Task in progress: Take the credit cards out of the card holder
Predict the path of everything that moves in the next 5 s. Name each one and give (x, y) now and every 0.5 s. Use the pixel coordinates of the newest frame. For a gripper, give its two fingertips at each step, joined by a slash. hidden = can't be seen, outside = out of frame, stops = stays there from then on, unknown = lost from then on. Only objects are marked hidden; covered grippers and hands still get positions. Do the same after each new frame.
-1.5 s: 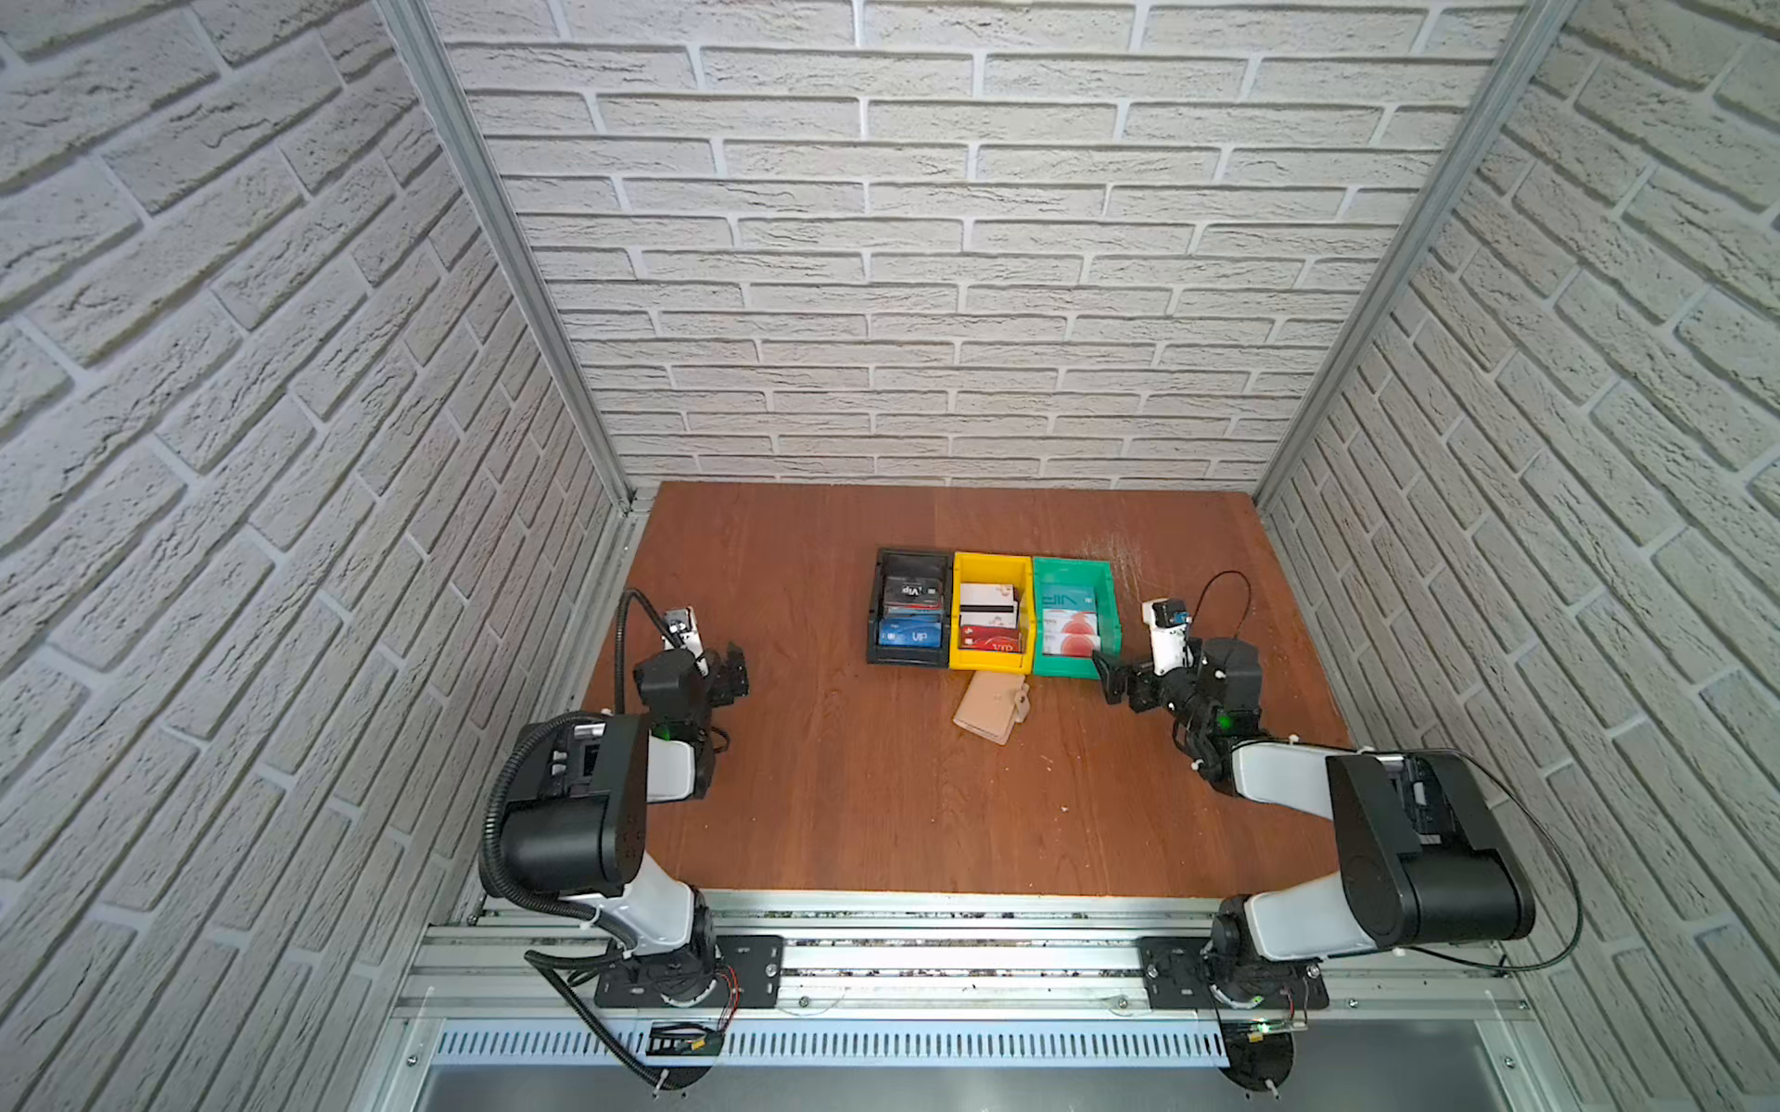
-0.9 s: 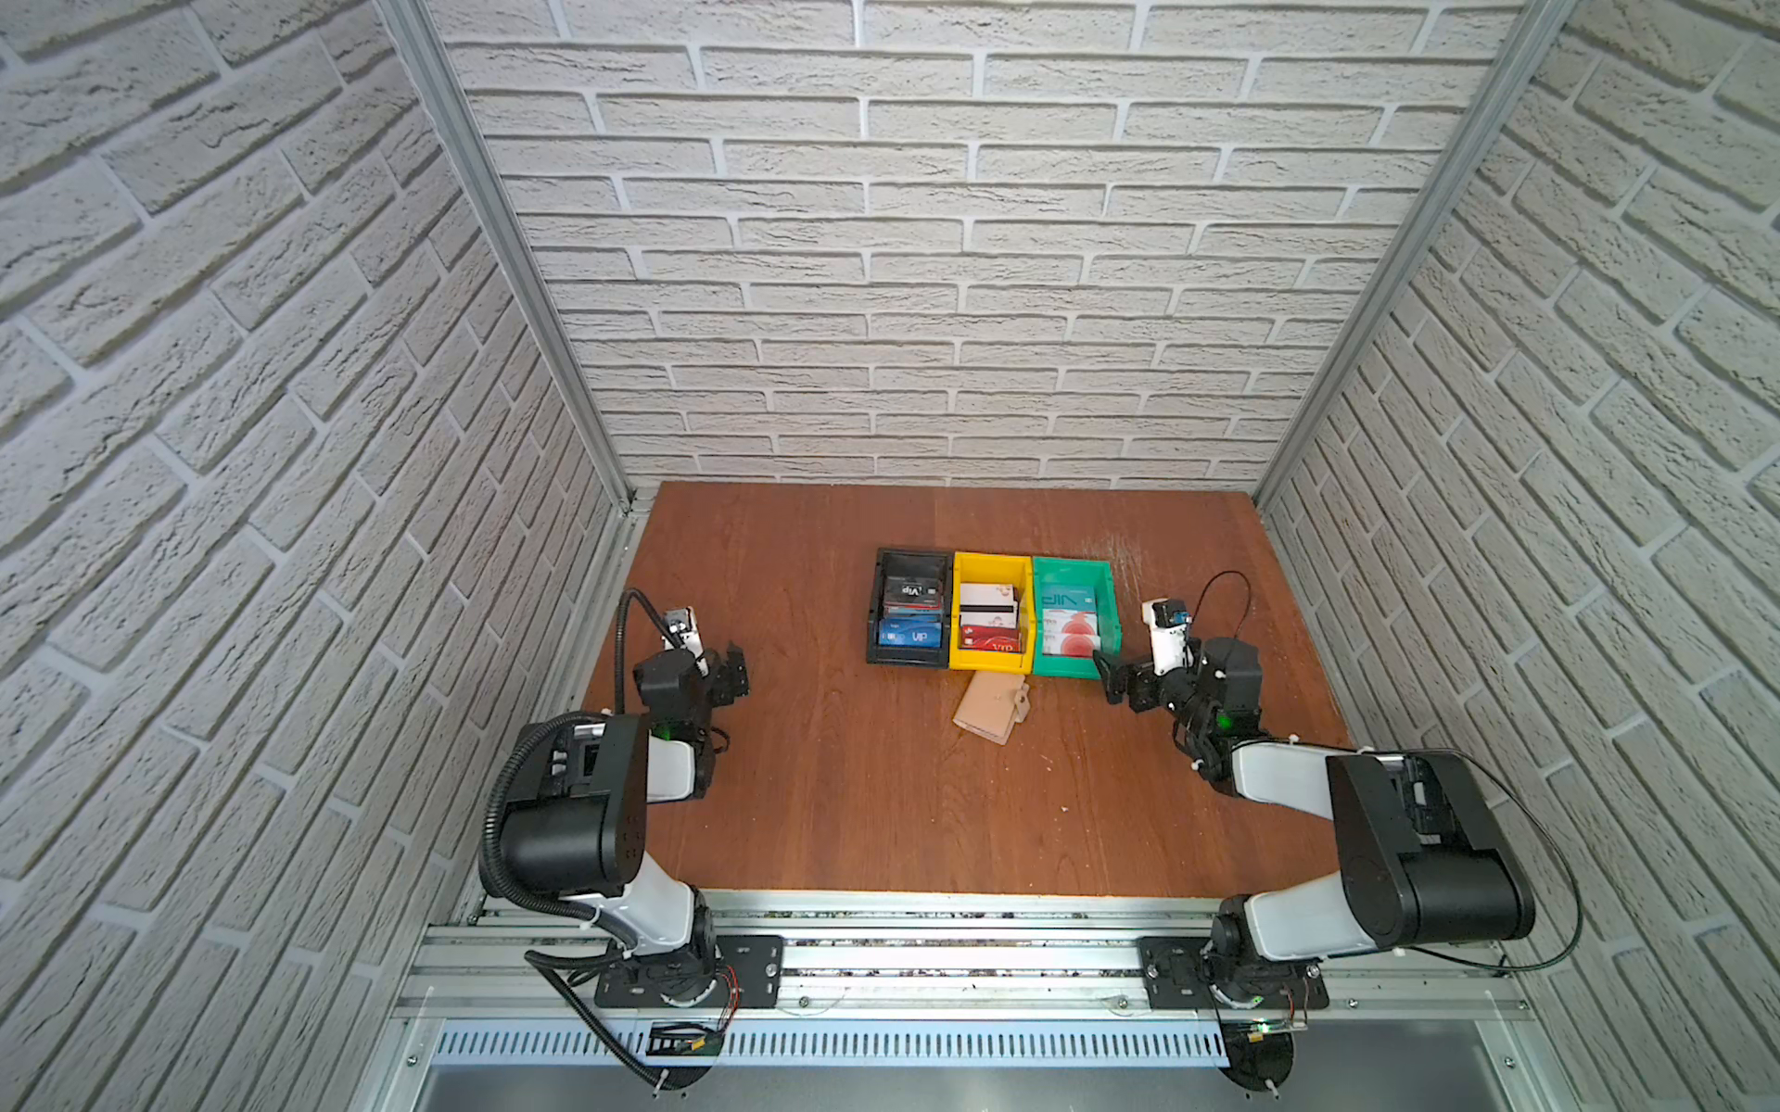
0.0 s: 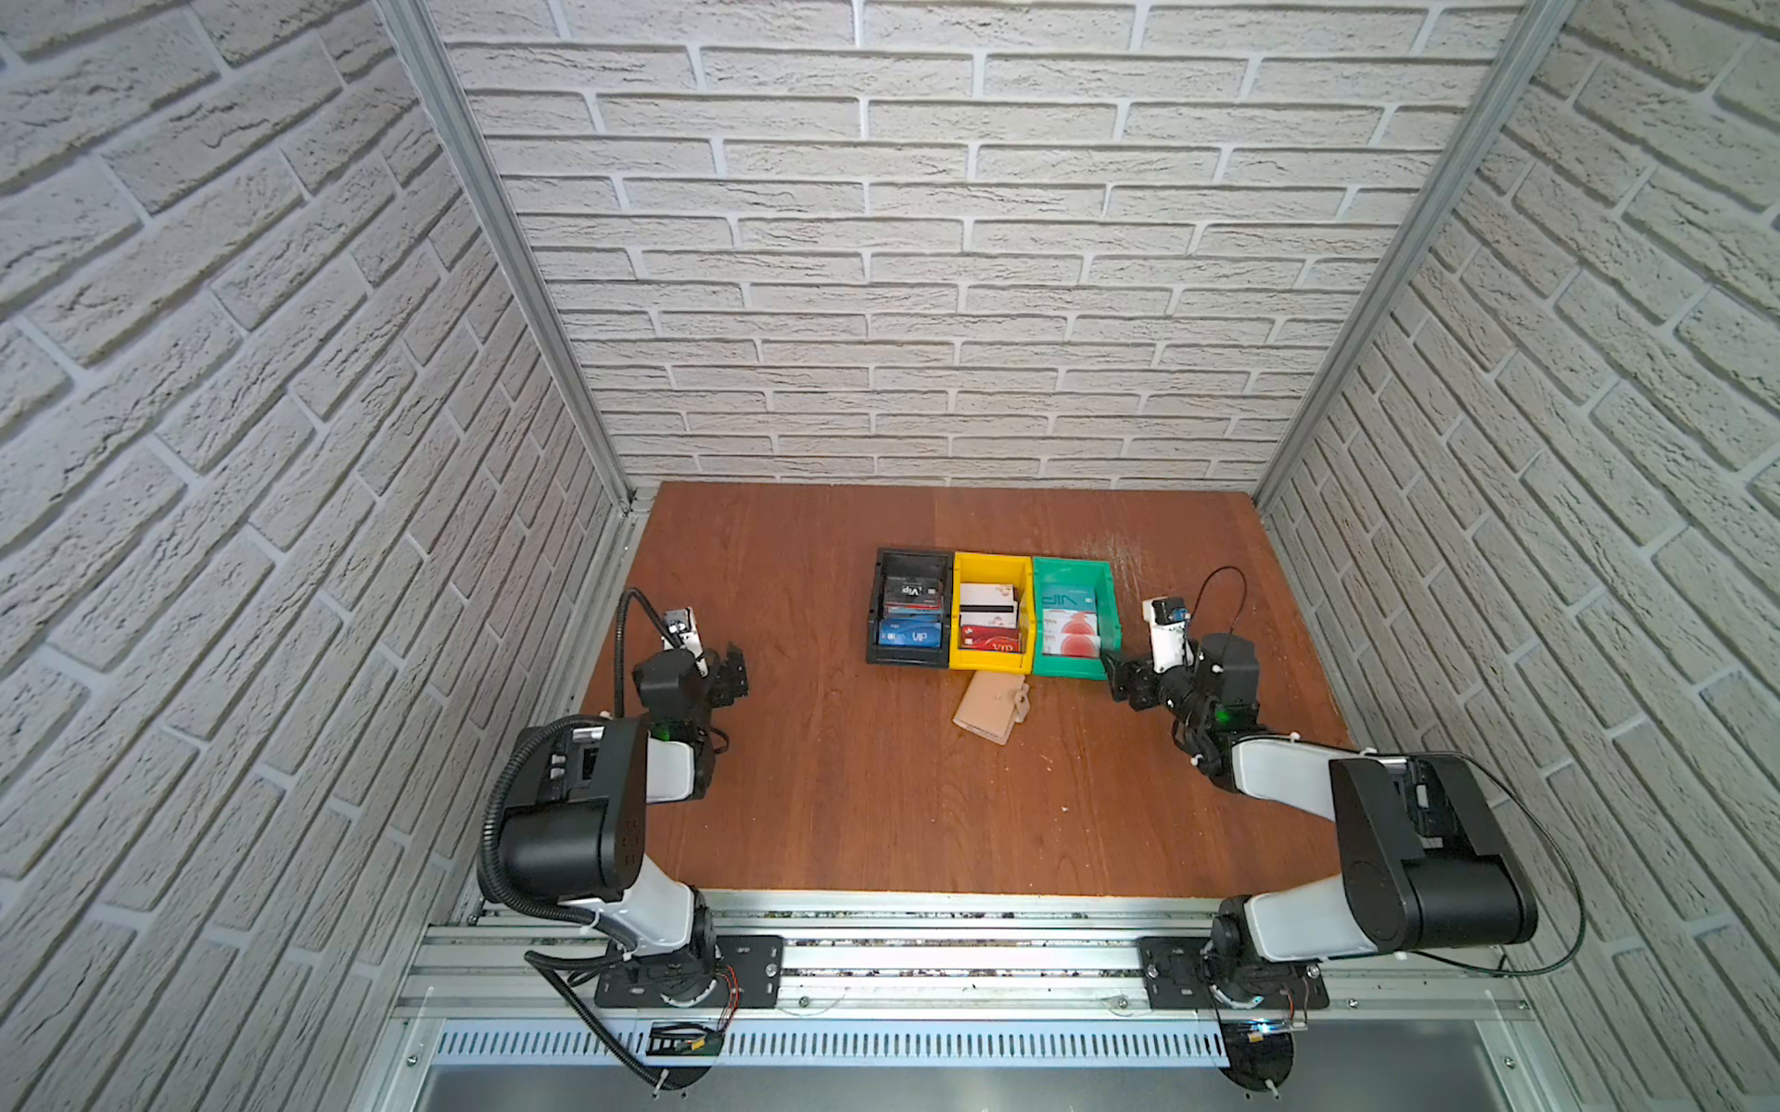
tan card holder: (990, 706) (990, 706) (990, 706) (990, 706) (937, 714) (882, 734) stops
robot's left gripper: (665, 654)/(730, 645) (732, 593)/(795, 587) (825, 677)/(880, 668) (826, 681)/(880, 670) (797, 688)/(851, 672) (805, 699)/(852, 685) (808, 716)/(829, 711) (827, 731)/(836, 728) (840, 723)/(846, 722) stops
robot's right gripper: (1100, 652)/(1147, 641) (1059, 615)/(1096, 599) (1010, 717)/(1043, 711) (989, 701)/(1021, 699) (936, 710)/(961, 702) (885, 733)/(907, 720) (912, 710)/(936, 695) (920, 718)/(940, 706) (910, 715)/(929, 704) (916, 716)/(934, 705) (905, 724)/(921, 714)

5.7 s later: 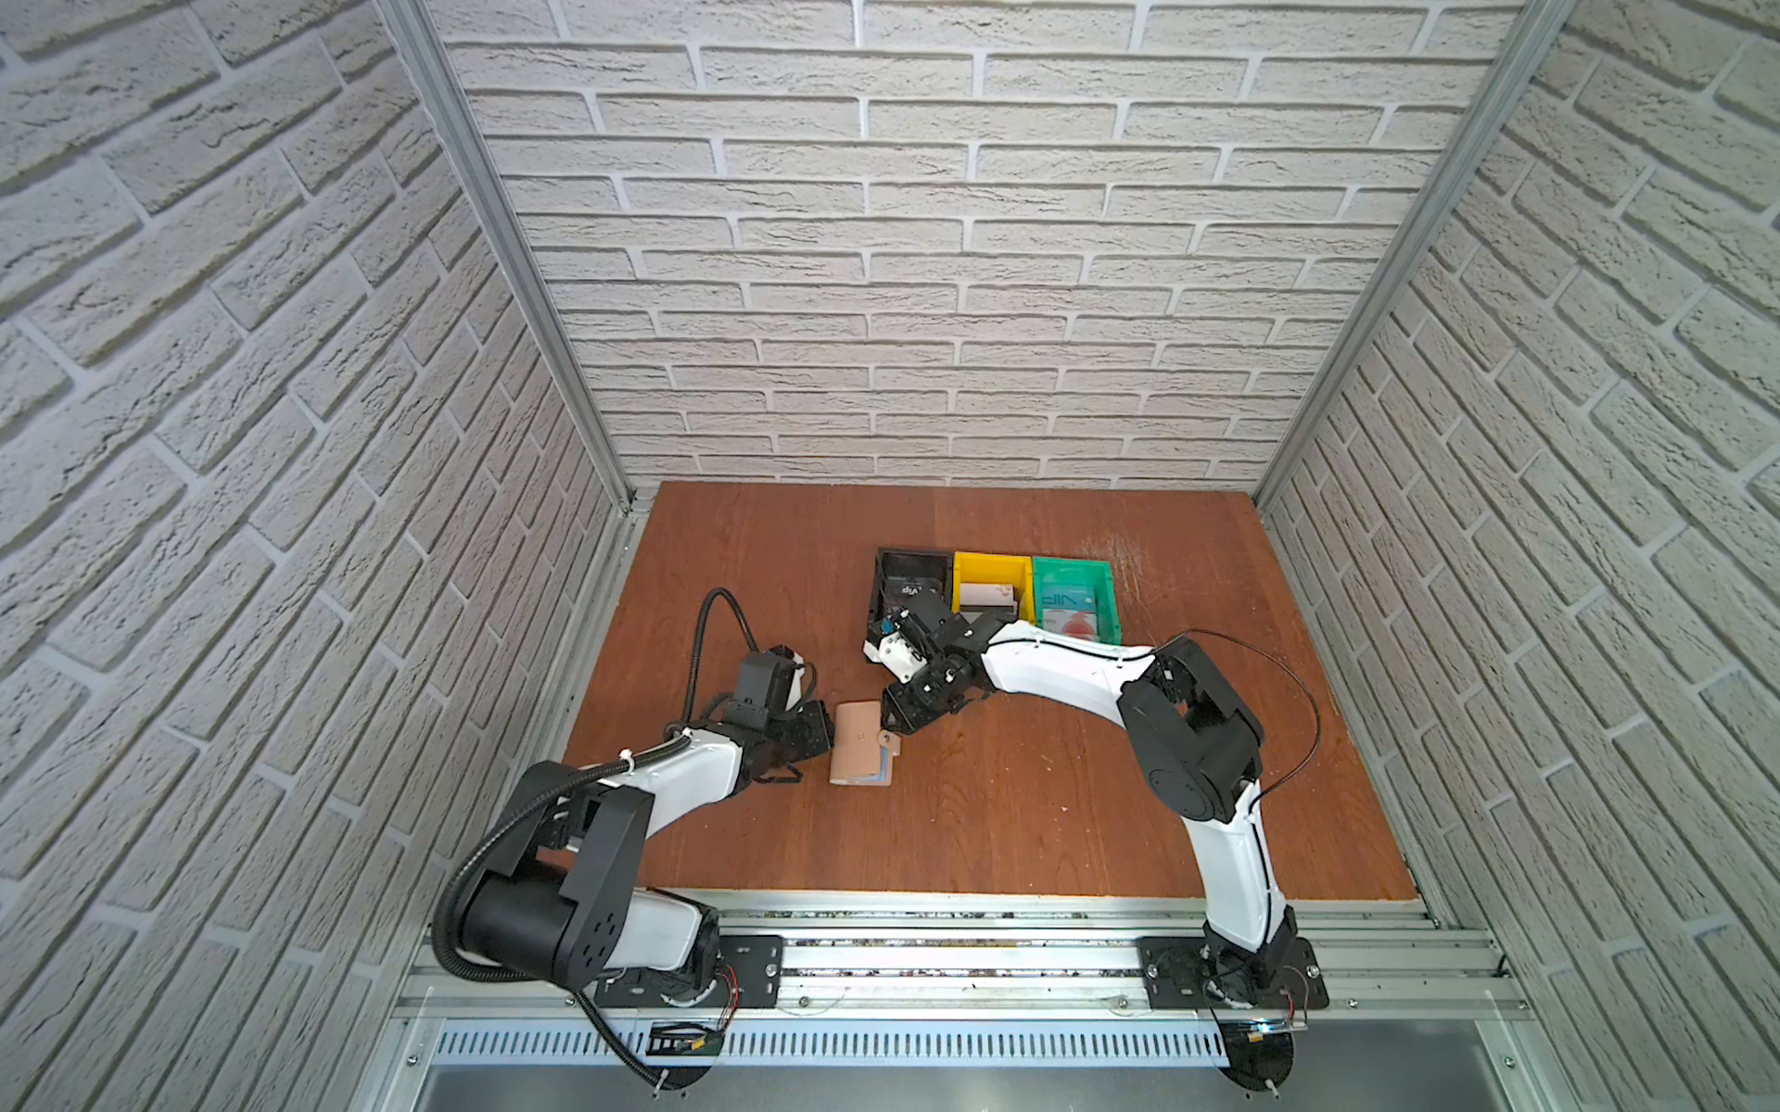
tan card holder: (862, 742) (857, 748) (817, 772) (823, 778) (826, 782) (829, 784) (827, 787) (824, 790) (837, 766) (850, 745) (858, 736)
robot's left gripper: (828, 729)/(834, 727) (784, 735)/(793, 731) (768, 735)/(777, 729) (773, 749)/(781, 743) stops
robot's right gripper: (884, 726)/(899, 717) (818, 712)/(832, 701) (795, 744)/(807, 736) (815, 760)/(826, 747) (834, 772)/(844, 757) (847, 783)/(857, 768) (846, 788)/(856, 776) (840, 790)/(846, 783) (844, 772)/(845, 771) (881, 715)/(883, 713) (846, 743)/(854, 732)

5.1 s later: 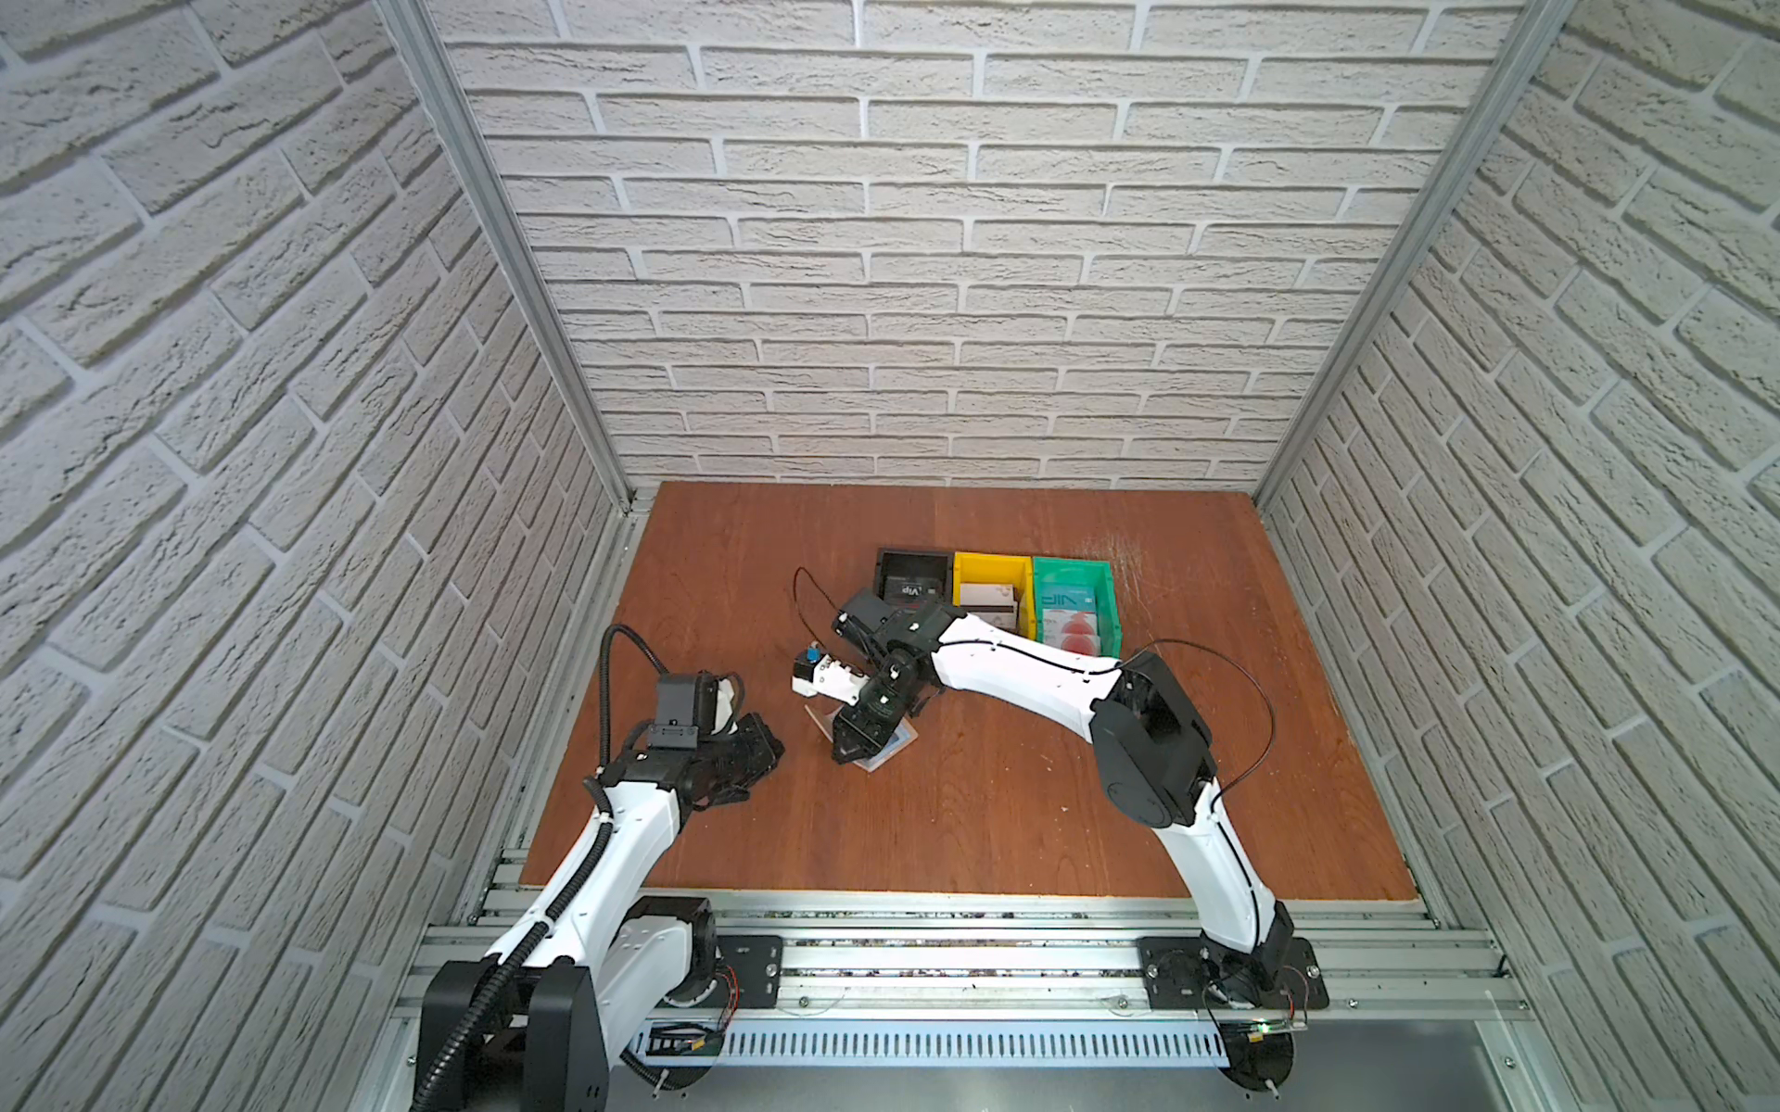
robot's left gripper: (777, 751)/(782, 747) (777, 748)/(782, 744) (798, 732)/(801, 727) (810, 744)/(814, 740) (820, 734)/(823, 731) (819, 734)/(822, 731) (819, 734)/(822, 731) (819, 734)/(824, 729) (851, 729)/(859, 721) stops
robot's right gripper: (840, 755)/(848, 743) (823, 773)/(835, 759) (826, 781)/(838, 767) (835, 772)/(848, 762) (858, 708)/(865, 705) (879, 686)/(885, 683) (891, 692)/(897, 688) (901, 711)/(908, 707) stops

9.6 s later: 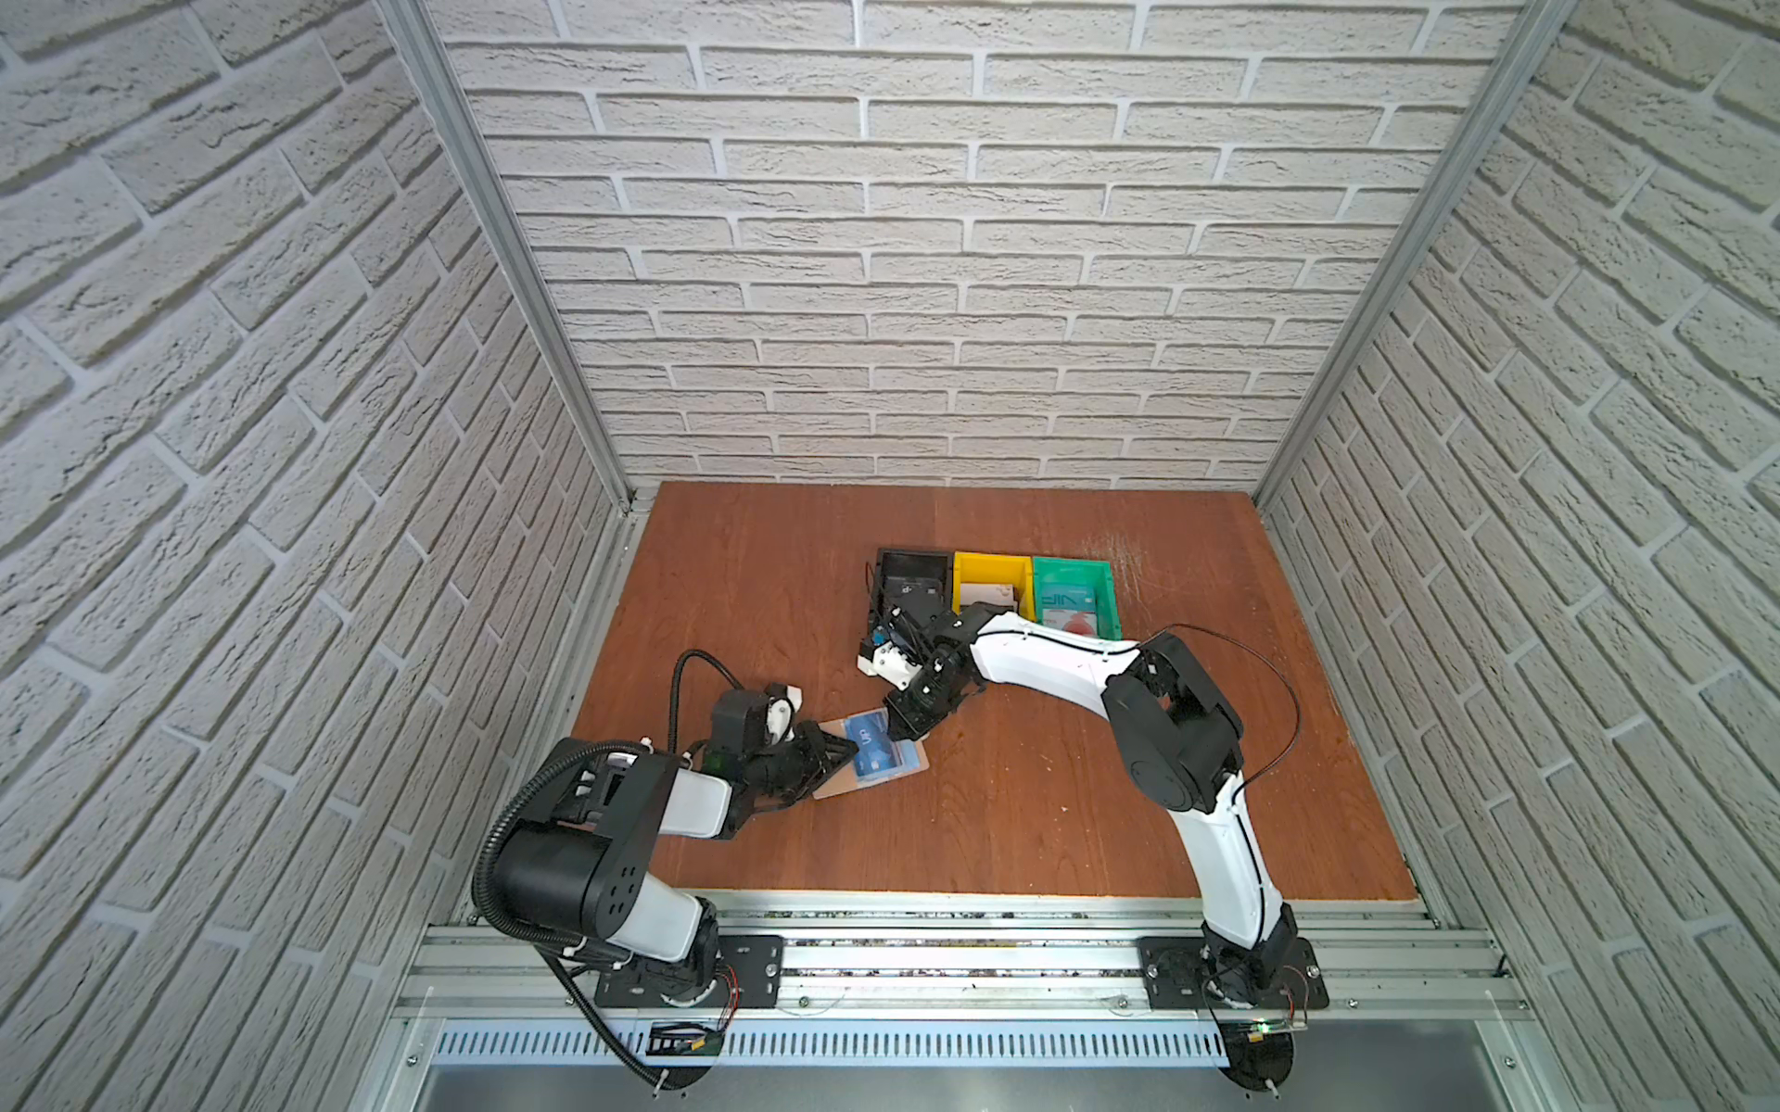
blue credit card: (871, 745) (871, 745) (869, 747) (854, 758) (848, 762) (848, 762) (847, 762) (838, 764) (824, 767) (787, 744) (803, 688)
robot's left gripper: (854, 753)/(857, 751) (857, 751)/(858, 750) (856, 751)/(856, 751) (835, 762)/(835, 762) (829, 769)/(829, 769) (829, 769)/(829, 769) (829, 768)/(829, 768) (822, 771)/(822, 771) (809, 770)/(809, 770) (774, 750)/(774, 750) (790, 692)/(790, 692)
robot's right gripper: (891, 738)/(897, 734) (891, 738)/(897, 734) (891, 738)/(896, 734) (882, 740)/(887, 737) (877, 744)/(883, 740) (867, 757)/(873, 753) (865, 762)/(870, 758) (868, 760)/(873, 757) (868, 760)/(873, 756) (866, 758)/(874, 752) (841, 693)/(852, 691)

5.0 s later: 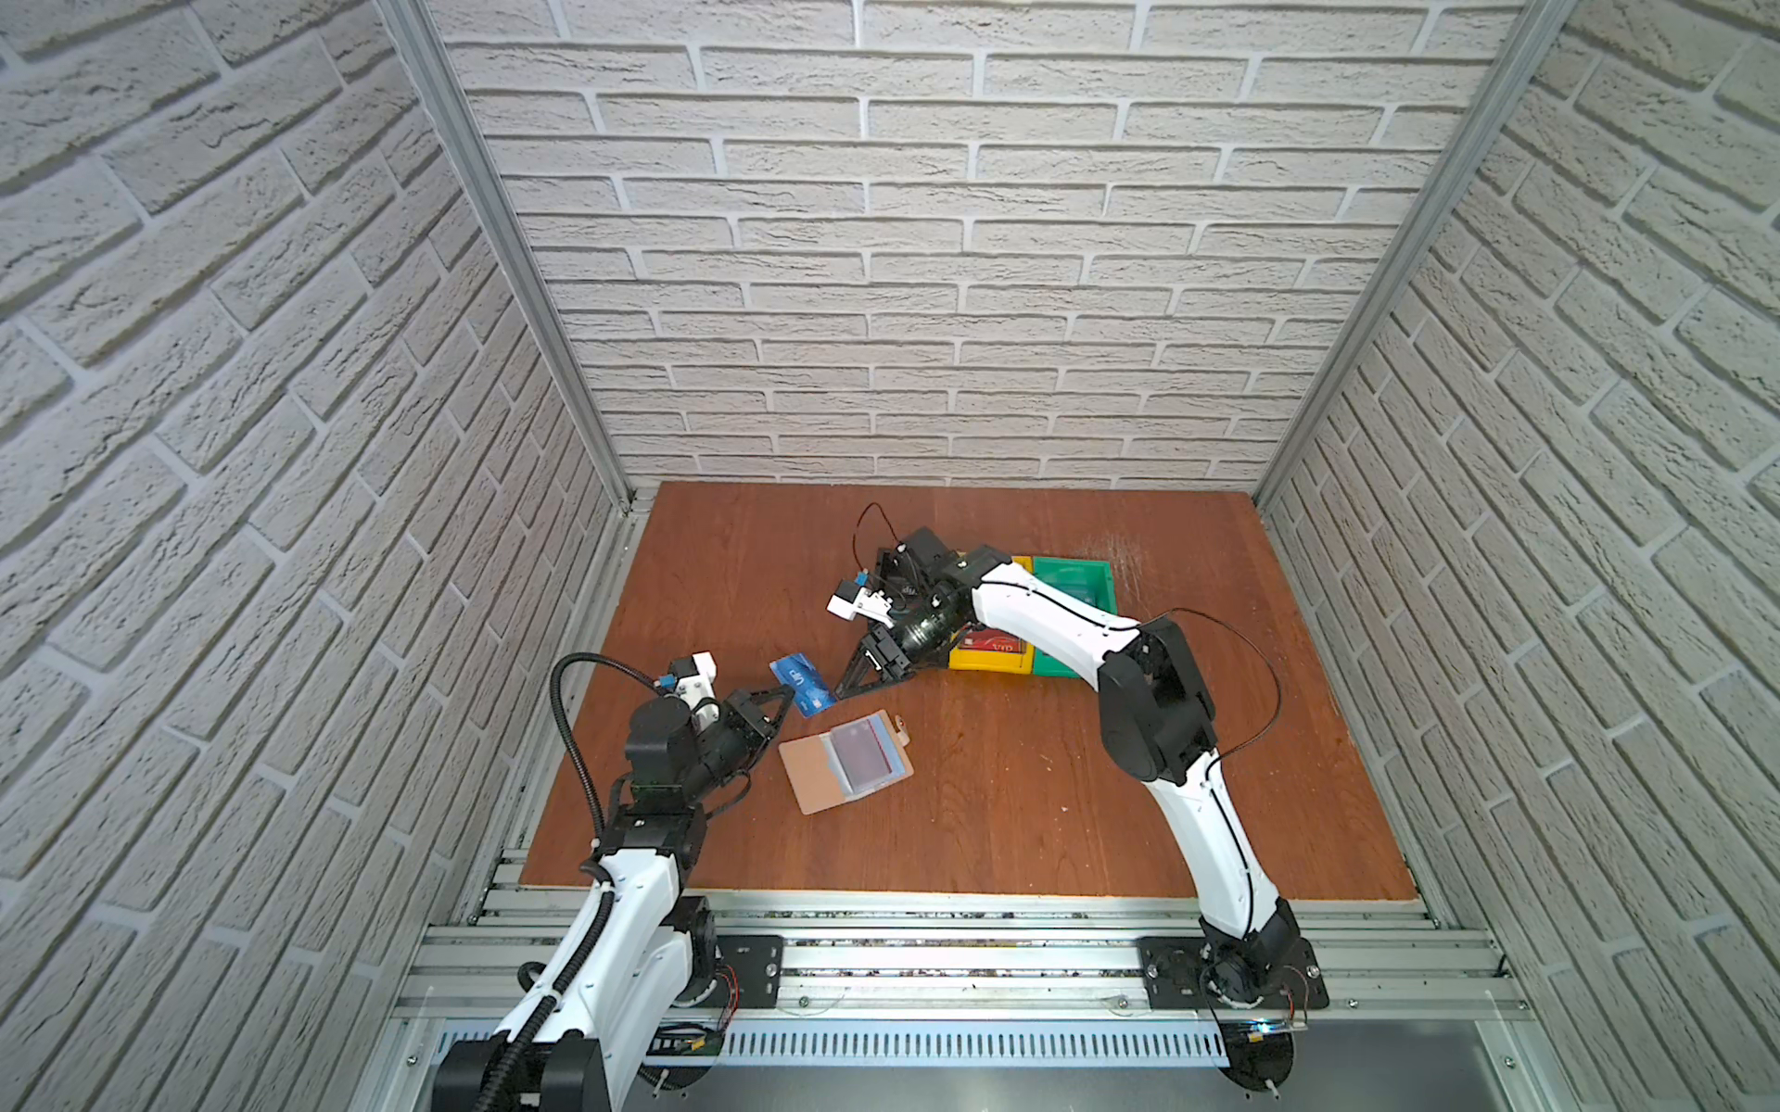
blue credit card: (804, 684) (818, 677) (819, 679) (818, 683) (841, 669) (871, 651) (901, 632) stops
robot's left gripper: (792, 691)/(792, 691) (811, 682)/(811, 682) (808, 693)/(809, 692) (810, 704)/(813, 700) (805, 719)/(812, 711) (814, 731)/(821, 721) (819, 738)/(827, 728) (821, 738)/(829, 728) (822, 739)/(830, 730) (822, 738)/(830, 728) (821, 753)/(828, 745)
robot's right gripper: (839, 694)/(851, 693) (830, 693)/(839, 696) (826, 686)/(832, 688) (829, 682)/(830, 682) (849, 666)/(849, 666) (919, 627)/(919, 626) (920, 615)/(920, 613) (921, 630)/(921, 629) (915, 626)/(919, 614) (923, 616)/(930, 603) (883, 708)/(888, 699)

